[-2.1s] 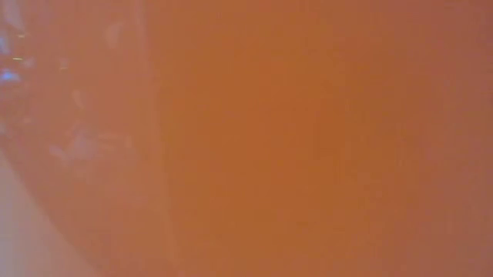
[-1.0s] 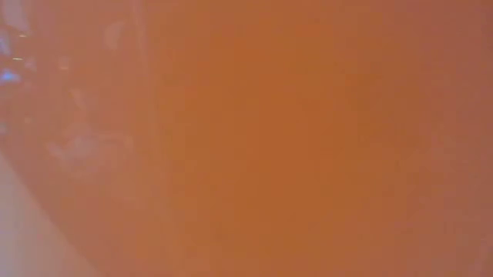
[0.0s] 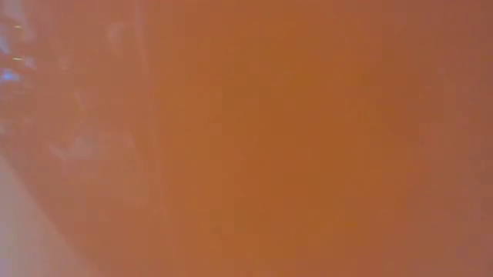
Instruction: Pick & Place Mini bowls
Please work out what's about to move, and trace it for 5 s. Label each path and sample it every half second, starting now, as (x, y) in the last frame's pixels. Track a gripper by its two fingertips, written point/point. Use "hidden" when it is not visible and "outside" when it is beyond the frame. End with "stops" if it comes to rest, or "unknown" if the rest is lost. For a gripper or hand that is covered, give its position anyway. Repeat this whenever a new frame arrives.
orange mini bowl: (257, 132) (257, 132) (257, 132) (257, 132) (256, 131) (262, 82) (276, 32) (277, 23) (267, 28) (257, 34) (253, 39)
left gripper: outside outside outside outside outside outside (243, 35)/(248, 28) (241, 34)/(246, 28) (237, 31)/(242, 26) (233, 28)/(238, 25) (231, 30)/(236, 27)
right gripper: outside outside outside outside outside outside outside outside outside (297, 11)/(299, 14) (279, 17)/(286, 23)

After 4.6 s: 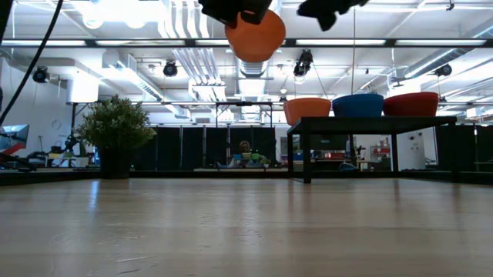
orange mini bowl: (255, 35) (253, 40) (252, 43) (252, 43) (254, 44) (264, 50) (293, 66) (300, 87) (307, 103) stops
left gripper: (233, 28)/(237, 25) (231, 30)/(236, 28) (232, 31)/(236, 29) (236, 29)/(240, 28) (240, 29)/(245, 27) (245, 29)/(249, 27) stops
right gripper: (297, 11)/(299, 14) (275, 19)/(283, 25) (265, 29)/(279, 35) (265, 35)/(279, 40) (264, 41)/(273, 42) (272, 48)/(276, 50) (302, 62)/(306, 64) (308, 79)/(312, 81) (313, 91)/(317, 92) (314, 81)/(317, 82) (317, 88)/(321, 89)

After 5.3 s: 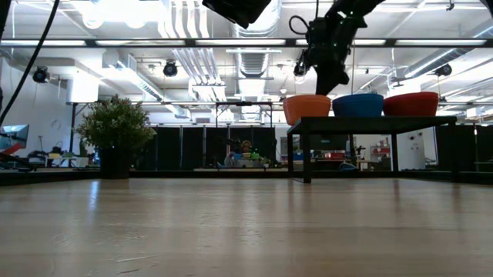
left gripper: (245, 28)/(248, 26) (230, 12)/(233, 10) outside outside outside (86, 0)/(86, 0) (105, 10)/(104, 7) (124, 51)/(123, 47) (130, 67)/(129, 63) (132, 74)/(132, 70) (132, 74)/(132, 70)
right gripper: (317, 95)/(322, 96) (321, 35)/(324, 37) outside outside outside outside (425, 0)/(425, 0) (405, 12)/(405, 15) (392, 35)/(393, 39) (383, 62)/(383, 65) (382, 65)/(382, 68)

